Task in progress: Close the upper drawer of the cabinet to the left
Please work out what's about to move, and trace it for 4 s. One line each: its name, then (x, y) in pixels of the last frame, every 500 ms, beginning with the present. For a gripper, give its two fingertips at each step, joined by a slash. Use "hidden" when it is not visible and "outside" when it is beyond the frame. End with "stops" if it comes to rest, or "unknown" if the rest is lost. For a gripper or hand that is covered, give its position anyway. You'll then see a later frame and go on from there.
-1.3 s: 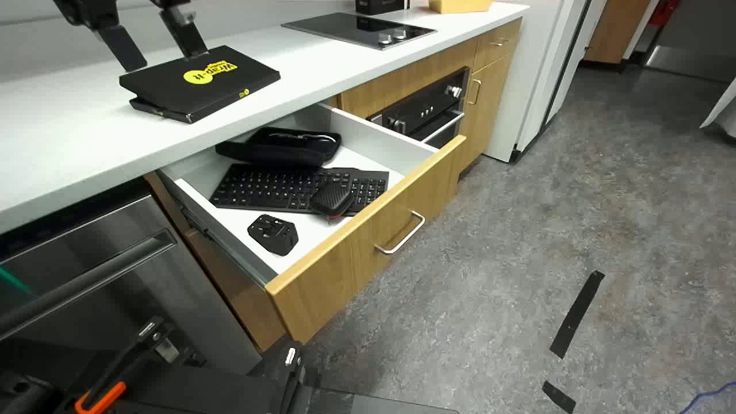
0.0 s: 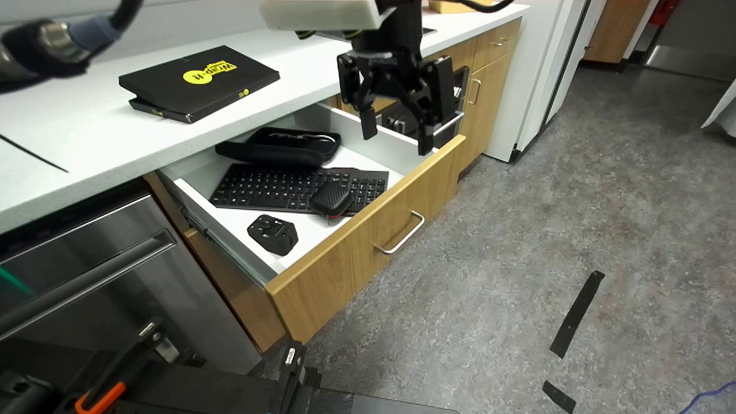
wooden drawer with metal handle: (324, 212) (324, 212) (321, 210) (313, 206) (306, 202) (270, 186) (257, 179) (253, 177) (237, 168)
black robot gripper: (369, 137)/(424, 153) (389, 156)/(442, 174) (402, 174)/(451, 194) (407, 189)/(446, 212) (412, 204)/(442, 230) (366, 190)/(393, 214) (368, 192)/(394, 216) (343, 181)/(361, 210) (311, 168)/(330, 195)

